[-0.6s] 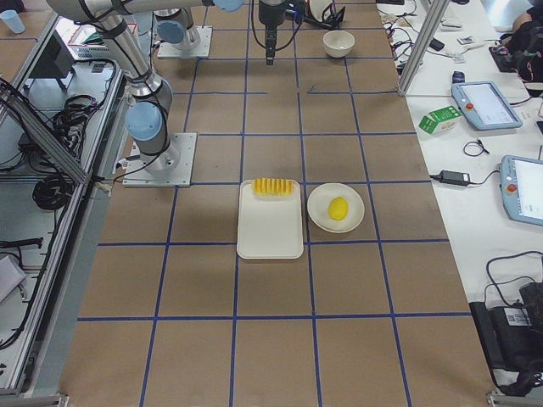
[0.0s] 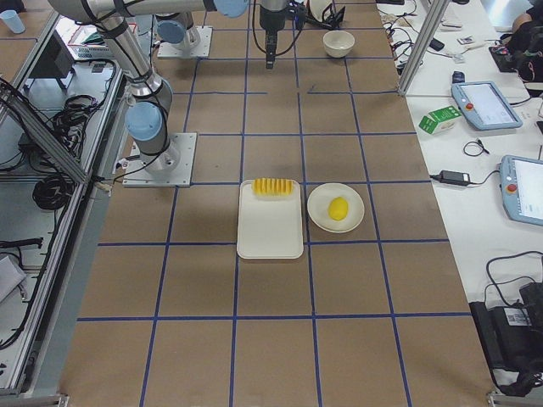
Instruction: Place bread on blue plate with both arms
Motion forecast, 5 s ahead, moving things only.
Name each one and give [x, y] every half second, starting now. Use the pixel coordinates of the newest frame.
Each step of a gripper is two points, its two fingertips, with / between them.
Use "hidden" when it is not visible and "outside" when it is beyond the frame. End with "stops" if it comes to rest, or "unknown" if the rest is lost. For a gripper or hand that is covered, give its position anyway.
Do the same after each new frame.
ridged yellow bread: [272, 187] [272, 187] [272, 187] [272, 187] [272, 187] [272, 187] [272, 187] [272, 187] [273, 183] [278, 168] [281, 149]
right gripper: [270, 69]/[270, 65] [275, 108]/[276, 103] [281, 147]/[281, 141] [285, 179]/[286, 172] [283, 187]/[284, 179] [282, 196]/[283, 186] [282, 197]/[283, 188] [282, 194]/[283, 186] [283, 189]/[284, 182] [287, 172]/[288, 166] [289, 153]/[291, 146]

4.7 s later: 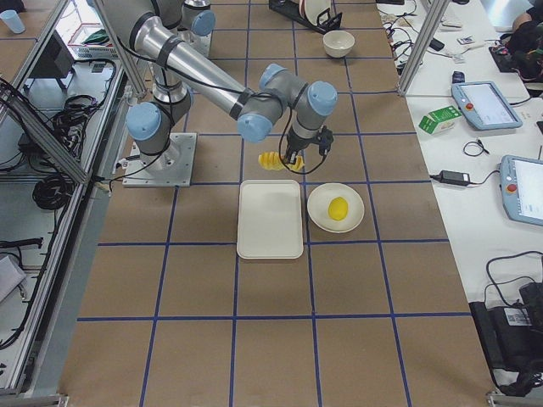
ridged yellow bread: [280, 161] [282, 139] [283, 117] [285, 96] [287, 89] [289, 84] [290, 78] [287, 76] [283, 81] stops
right gripper: [288, 165]/[290, 158] [289, 142]/[291, 136] [290, 120]/[292, 114] [290, 97]/[293, 92] [292, 91]/[294, 86] [293, 85]/[295, 80] [294, 80]/[296, 75] [290, 78]/[292, 73] [288, 83]/[289, 78] [288, 85]/[289, 80] [293, 84]/[294, 79]

